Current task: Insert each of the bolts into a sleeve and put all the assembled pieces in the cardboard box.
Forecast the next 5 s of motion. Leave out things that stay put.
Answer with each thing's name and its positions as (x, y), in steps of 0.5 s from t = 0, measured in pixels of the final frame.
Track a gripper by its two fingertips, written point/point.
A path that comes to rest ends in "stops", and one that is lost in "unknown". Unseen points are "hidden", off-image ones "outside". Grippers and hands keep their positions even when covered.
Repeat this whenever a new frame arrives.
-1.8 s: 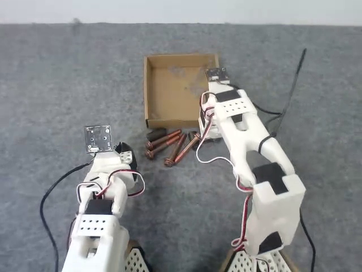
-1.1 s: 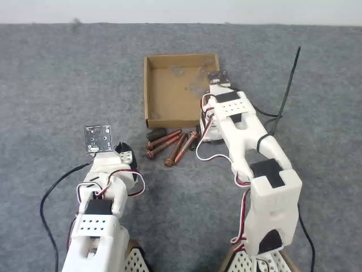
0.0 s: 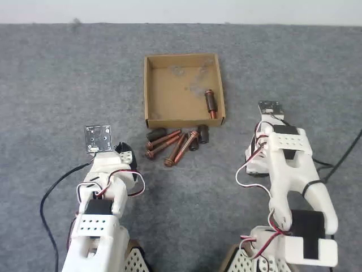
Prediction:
left gripper: (115, 146)/(120, 143) (115, 146)/(120, 143) (115, 146)/(120, 143) (115, 146)/(120, 143) (115, 146)/(120, 143) (115, 146)/(120, 143) (121, 164)/(126, 164) (136, 169)/(141, 170) (137, 159)/(144, 161) (151, 154)/(159, 158) (165, 149)/(174, 154)
right gripper: (253, 165)/(264, 164) (255, 170)/(266, 170) (255, 170)/(267, 170) (255, 169)/(268, 169) (255, 168)/(268, 168) (256, 168)/(267, 168) (263, 169)/(274, 169) stops

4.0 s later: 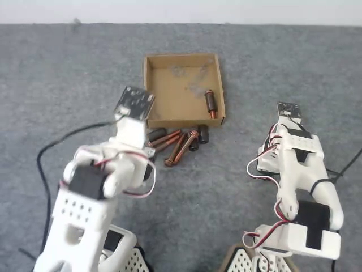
copper bolt: (186, 147) hidden hidden hidden hidden hidden hidden (122, 147) (124, 148) stops
black sleeve: (193, 142) hidden hidden hidden hidden hidden (191, 134) stops
left gripper: (137, 159)/(144, 161) (151, 154)/(159, 158) (165, 149)/(174, 154) (179, 144)/(189, 151) (181, 143)/(190, 149) (172, 143)/(178, 146) (146, 140)/(152, 142) (124, 140)/(130, 141) (120, 142)/(127, 142) (121, 142)/(132, 142) (120, 141)/(133, 141)

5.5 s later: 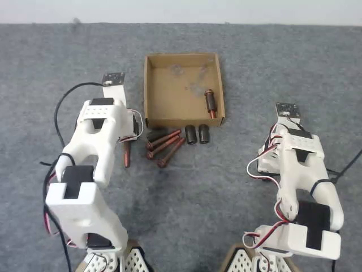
black sleeve: hidden hidden hidden hidden (252, 79) (238, 91) (223, 107) (208, 123) (196, 138) (191, 143) (186, 148)
copper bolt: (127, 148) (125, 148) (125, 148) (120, 150) (120, 150) (120, 150) (120, 150) (120, 150) (120, 146) (118, 128) (116, 110)
left gripper: (121, 135)/(134, 136) (122, 135)/(130, 136) (122, 135)/(130, 136) (118, 137)/(125, 137) (118, 137)/(125, 137) (118, 137)/(125, 137) (118, 137)/(125, 137) (118, 137)/(125, 137) (118, 133)/(124, 134) (114, 117)/(121, 117) (111, 102)/(118, 101)
right gripper: (264, 169)/(274, 169) (264, 168)/(275, 168) (266, 163)/(277, 163) (264, 122)/(275, 122) (246, 77)/(258, 76) (231, 88)/(244, 87) (217, 106)/(230, 104) (202, 124)/(215, 120) (189, 139)/(202, 135) (185, 144)/(197, 139) (180, 149)/(192, 143)

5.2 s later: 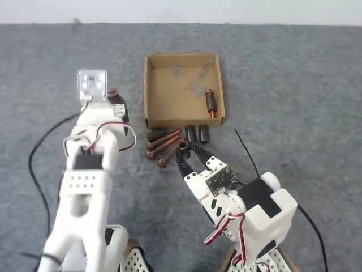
black sleeve: (184, 150) (184, 151) (184, 151) (179, 155) stops
copper bolt: (115, 103) (118, 87) (148, 96) (160, 112) (163, 116) (167, 119) (169, 122) (170, 128) (168, 128) (168, 131) (169, 134)
left gripper: (110, 95)/(117, 94) (112, 83)/(120, 82) (143, 91)/(152, 92) (155, 108)/(163, 109) (158, 112)/(167, 113) (161, 114)/(170, 116) (164, 117)/(172, 119) (164, 123)/(173, 125) (161, 124)/(171, 125) (163, 126)/(172, 128) (164, 129)/(173, 131)
right gripper: (178, 151)/(189, 144) (178, 152)/(190, 146) (178, 152)/(190, 146) (173, 157)/(184, 149) stops

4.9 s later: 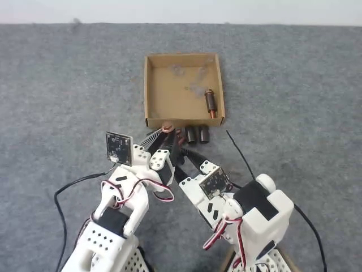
black sleeve: (178, 156) (179, 156) (181, 154) (182, 153) (182, 153) (182, 153) (183, 152) (184, 151) (187, 150) (191, 143) (195, 120)
copper bolt: (169, 133) (172, 137) (174, 141) (177, 145) (180, 148) (181, 149) (182, 149) (183, 149) (187, 148) (191, 141) (195, 119)
left gripper: (163, 129)/(173, 131) (166, 133)/(176, 135) (168, 137)/(181, 140) (170, 141)/(186, 144) (167, 140)/(186, 143) (158, 137)/(178, 139) (143, 132)/(162, 131) (128, 128)/(145, 125) (116, 138)/(124, 137) (110, 142)/(114, 142) (110, 142)/(114, 142)
right gripper: (172, 159)/(183, 150) (173, 158)/(184, 150) (175, 156)/(186, 149) (176, 155)/(188, 148) (176, 155)/(188, 148) (177, 155)/(188, 147) (178, 154)/(189, 147) (178, 152)/(190, 146) (181, 151)/(193, 144) (185, 144)/(198, 136) (189, 121)/(202, 113)

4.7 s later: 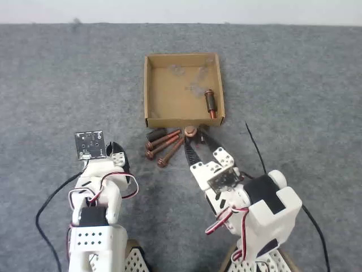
black sleeve: (193, 139) (197, 110) (199, 84) hidden hidden hidden hidden (200, 101) hidden (200, 101) (200, 101)
copper bolt: (193, 137) (197, 109) (199, 86) hidden hidden hidden hidden (201, 105) hidden (201, 105) (201, 105)
right gripper: (187, 140)/(200, 132) (190, 111)/(203, 104) (192, 84)/(204, 78) (193, 90)/(205, 85) (194, 96)/(205, 92) (195, 102)/(206, 99) (196, 103)/(208, 100) (196, 100)/(210, 97) (196, 114)/(210, 110) (200, 140)/(214, 136) (204, 144)/(217, 140)

